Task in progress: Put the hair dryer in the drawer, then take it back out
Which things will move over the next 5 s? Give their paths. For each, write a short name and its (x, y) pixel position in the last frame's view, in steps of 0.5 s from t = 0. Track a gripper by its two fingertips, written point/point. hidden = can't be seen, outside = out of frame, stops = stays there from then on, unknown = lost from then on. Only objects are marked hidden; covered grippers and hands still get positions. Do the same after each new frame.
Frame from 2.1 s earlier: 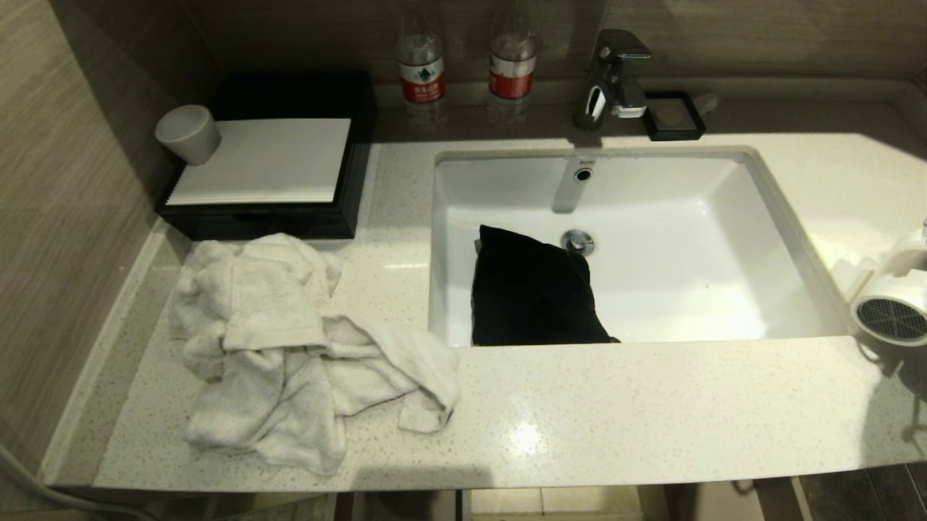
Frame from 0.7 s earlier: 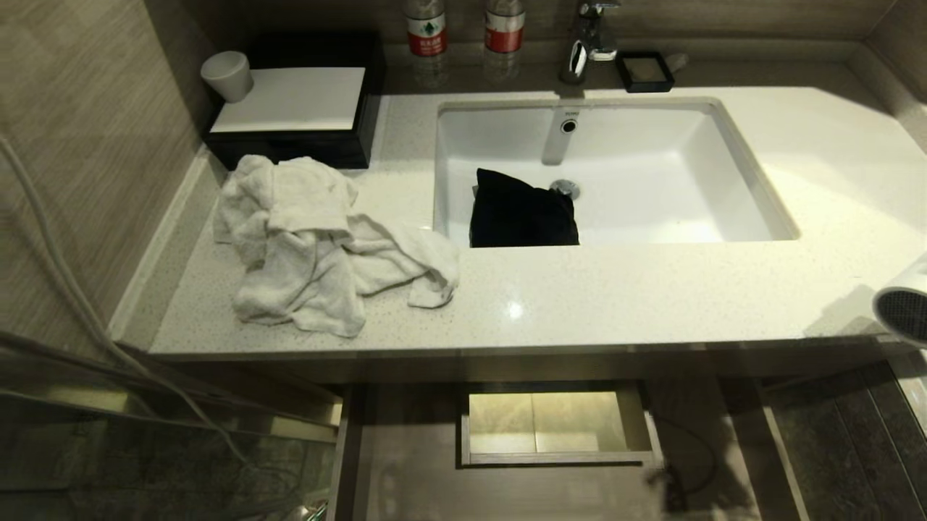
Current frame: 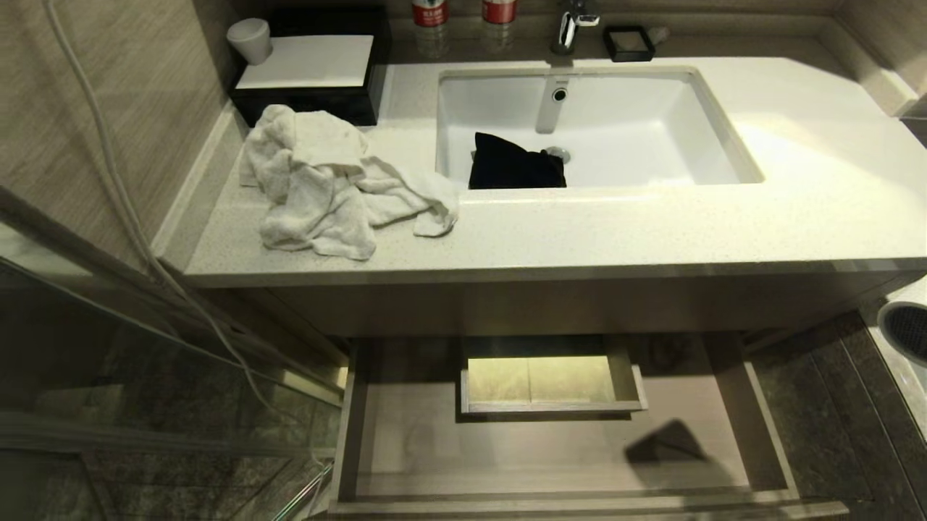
white hair dryer with bundled cord: (915, 324) (917, 329) (918, 334) (918, 334) (919, 334) (920, 340) (920, 348) (920, 350) (919, 346) (911, 348) (892, 346)
light wooden drawer: (558, 410) (556, 389) (554, 369) (556, 362) (561, 356) (567, 347) (576, 342) (582, 349) (581, 356) stops
robot's right gripper: outside outside outside outside outside outside outside outside outside outside (875, 324)/(904, 316)

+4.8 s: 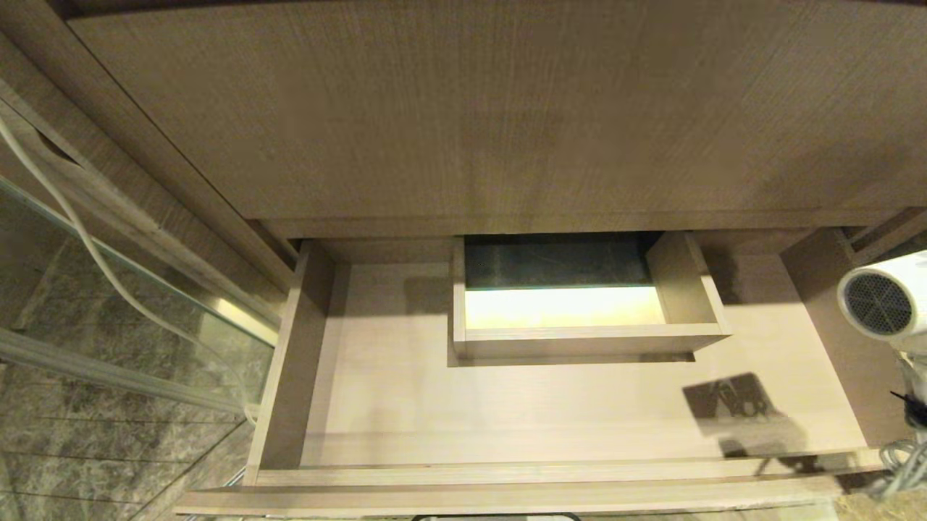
white hair dryer with bundled cord: (901, 350) (878, 339) (851, 342) (821, 336) (795, 332) (783, 333) stops
robot's right gripper: (895, 338)/(925, 329) (854, 322)/(880, 316) (828, 329)/(852, 326) (806, 322)/(828, 321) (782, 316)/(801, 314) (766, 316)/(783, 313) (759, 317)/(790, 311) (779, 309)/(827, 300) (846, 314)/(877, 309) outside outside

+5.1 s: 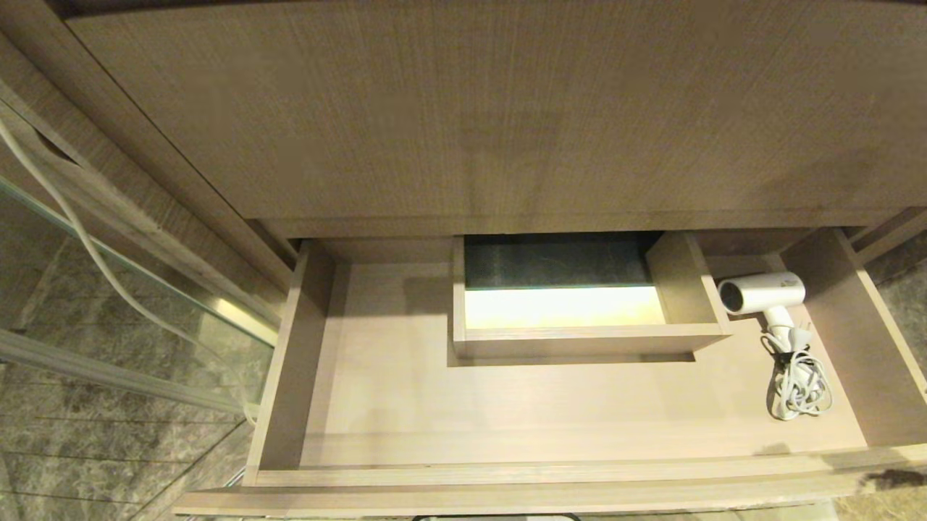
white hair dryer with bundled cord: (778, 331) (778, 331) (772, 319) (760, 288) (741, 240) (732, 220) (729, 215) (731, 218) (720, 201) hidden hidden
light wooden drawer: (581, 359) (581, 359) (579, 348) (576, 321) (571, 277) (567, 256) (566, 252) (568, 256) (564, 241) (563, 236) (562, 233)
robot's right gripper: outside outside (924, 483)/(926, 482) (901, 404)/(903, 404) (878, 361)/(880, 361) (882, 352)/(884, 352) (857, 322)/(858, 322) (838, 293)/(840, 293) (836, 267)/(838, 267) (836, 255)/(838, 255) (835, 247)/(837, 247)

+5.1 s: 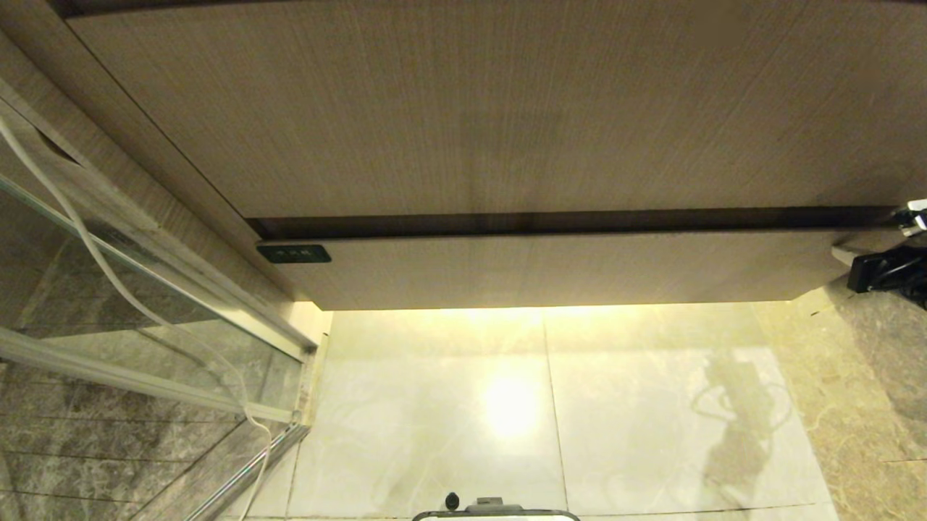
robot's right gripper: (835, 246)/(836, 246) (832, 242)/(834, 242) (829, 240)/(831, 240) (826, 250)/(827, 250) (828, 294)/(829, 294) (879, 354)/(881, 354) (921, 494)/(924, 494) outside stops

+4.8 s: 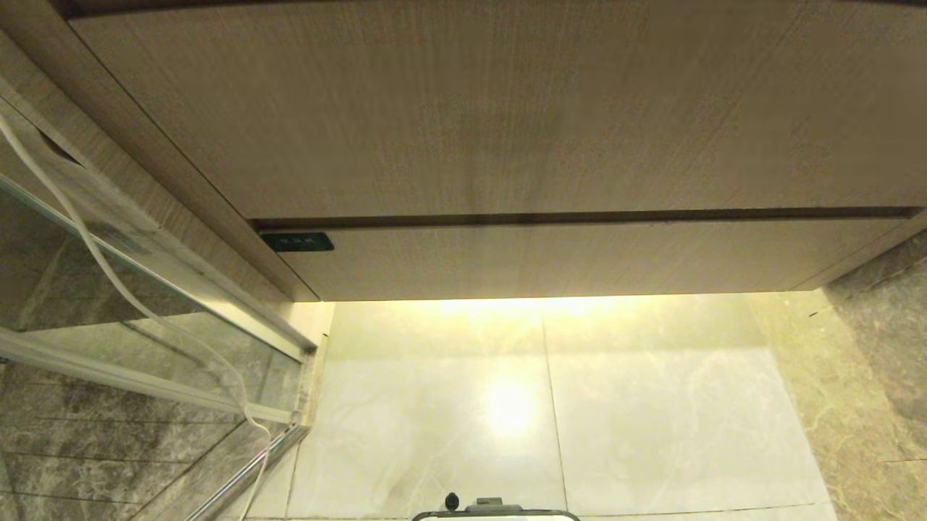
robot's right gripper: outside outside outside outside (727, 357)/(739, 327) (700, 369)/(706, 307) (662, 306)/(682, 239) (647, 288)/(666, 222) stops

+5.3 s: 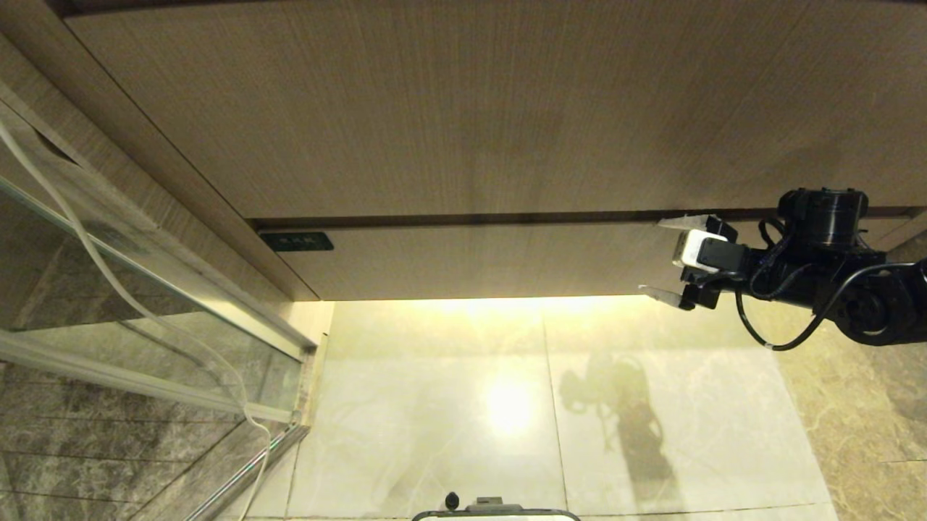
light wooden drawer: (561, 227) (561, 227) (561, 227) (561, 227) (561, 228) (561, 230) (562, 233) (562, 235) (564, 244) (567, 257) (568, 260)
robot's right gripper: (641, 286)/(660, 223) (639, 279)/(660, 217) (643, 284)/(663, 220) (641, 279)/(662, 216) (636, 276)/(656, 215) (639, 296)/(656, 237) (643, 305)/(659, 247) (647, 311)/(662, 253) (651, 321)/(665, 262) (653, 323)/(667, 263) (662, 321)/(677, 258)

